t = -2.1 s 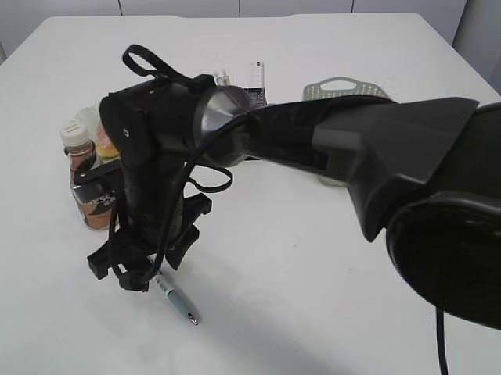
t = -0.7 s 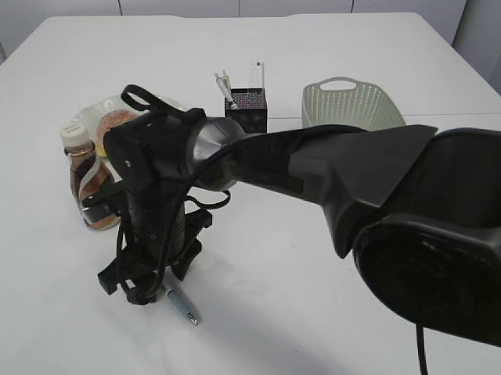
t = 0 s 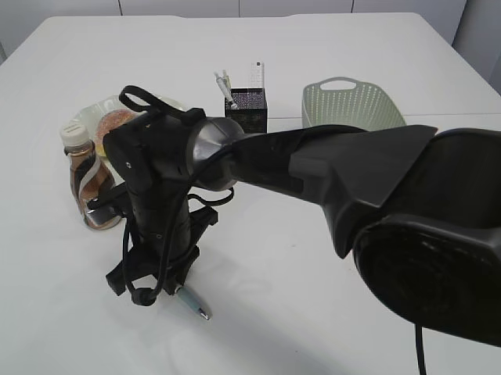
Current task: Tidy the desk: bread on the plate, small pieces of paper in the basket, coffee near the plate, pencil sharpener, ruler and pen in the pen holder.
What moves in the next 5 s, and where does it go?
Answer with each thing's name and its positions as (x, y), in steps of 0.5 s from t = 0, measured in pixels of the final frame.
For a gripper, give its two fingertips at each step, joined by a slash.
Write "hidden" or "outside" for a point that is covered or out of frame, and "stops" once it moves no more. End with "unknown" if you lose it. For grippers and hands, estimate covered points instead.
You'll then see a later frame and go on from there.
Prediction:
blue-grey pen: (169, 281) (156, 259) (171, 234) (210, 230) (232, 195) (241, 126) (249, 56) (242, 44) (240, 38) (246, 44) (249, 51)
robot's right gripper: (173, 284)/(180, 278) (161, 265)/(167, 260) (153, 226)/(159, 221) (211, 228)/(217, 222) (232, 232)/(237, 225) (249, 165)/(255, 160) (251, 61)/(258, 58) (243, 23)/(249, 22) (240, 42)/(246, 40) (256, 49)/(261, 47) (251, 66)/(256, 64)

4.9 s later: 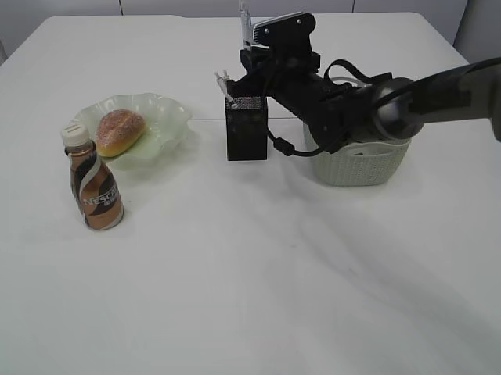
blue-grey pen: (249, 47) (248, 63) (248, 70) (244, 92) (241, 109) stops
robot's right gripper: (251, 59)/(256, 57) (251, 74)/(256, 72) (251, 81)/(257, 79) (248, 87)/(261, 83) (252, 97)/(267, 92) (290, 20)/(311, 15) outside outside stops

